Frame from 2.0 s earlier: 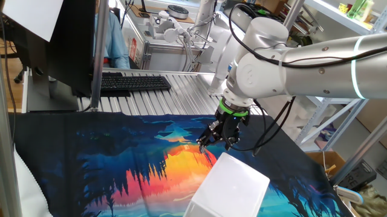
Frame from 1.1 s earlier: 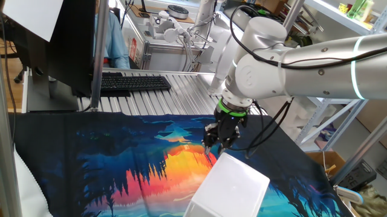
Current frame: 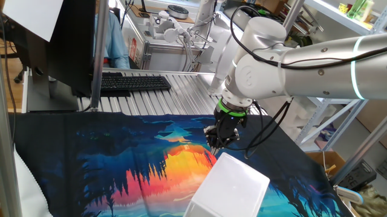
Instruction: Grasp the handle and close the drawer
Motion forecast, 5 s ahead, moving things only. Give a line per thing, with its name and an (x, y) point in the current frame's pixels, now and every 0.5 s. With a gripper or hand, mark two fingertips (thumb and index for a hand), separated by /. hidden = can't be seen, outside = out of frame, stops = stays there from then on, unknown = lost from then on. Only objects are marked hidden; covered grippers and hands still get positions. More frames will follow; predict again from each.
operator's hand: outside outside outside (154, 42)/(159, 46) (152, 22)/(158, 21) (153, 21)/(158, 20) (154, 21)/(159, 20) (155, 20)/(160, 18) (155, 17)/(161, 15) stops
gripper: (212, 153)/(212, 153) (212, 153)/(212, 153) (212, 153)/(212, 153) (212, 153)/(212, 153) (212, 153)/(212, 153) (212, 153)/(212, 153) (212, 153)/(212, 153) (212, 152)/(212, 152) (212, 142)/(212, 142) stops

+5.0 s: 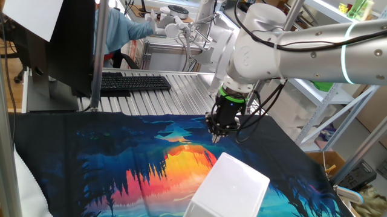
operator's hand: (155, 16)/(161, 14) (156, 16)/(162, 15) (158, 17)/(164, 16) (161, 18)/(167, 16) (163, 18)/(170, 17) stops
gripper: (213, 141)/(213, 141) (214, 141)/(214, 141) (219, 142)/(219, 142) (223, 143)/(223, 143) (228, 144)/(228, 144) stops

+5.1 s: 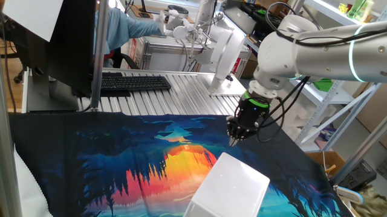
operator's hand: (165, 18)/(171, 17) (158, 16)/(164, 13) (154, 14)/(160, 11) (151, 13)/(157, 10) (151, 13)/(157, 10) (151, 13)/(157, 10) (151, 12)/(158, 10) (153, 12)/(160, 10) (155, 13)/(162, 10) (158, 14)/(164, 11) (159, 15)/(165, 13)
gripper: (230, 144)/(230, 144) (230, 144)/(230, 144) (230, 144)/(230, 144) (230, 144)/(230, 144) (230, 144)/(230, 144) (230, 144)/(230, 144) (232, 144)/(232, 144) (237, 143)/(237, 143) (238, 147)/(238, 147) (246, 148)/(246, 148) (248, 154)/(248, 154)

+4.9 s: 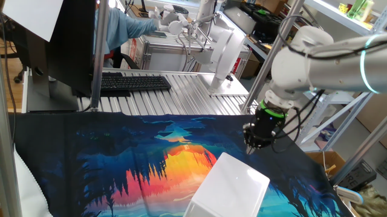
gripper: (248, 153)/(248, 153) (247, 156)/(247, 156) (246, 158)/(248, 159) (243, 158)/(248, 160) (241, 159)/(246, 161) (240, 160)/(244, 162) (239, 161)/(244, 162) (240, 161)/(244, 163) (240, 162)/(245, 164) (239, 163)/(248, 167) (238, 163)/(248, 167)

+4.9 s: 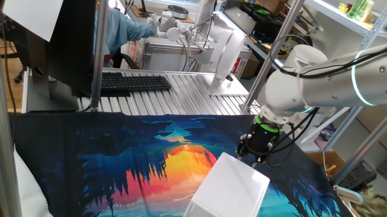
gripper: (238, 163)/(248, 167) (239, 163)/(247, 166) (241, 164)/(245, 166) (241, 164)/(245, 166) (240, 164)/(245, 166) (240, 165)/(244, 167) (239, 165)/(244, 167) (237, 167)/(244, 169) (235, 167)/(245, 171) (235, 167)/(244, 172) (234, 169)/(243, 174)

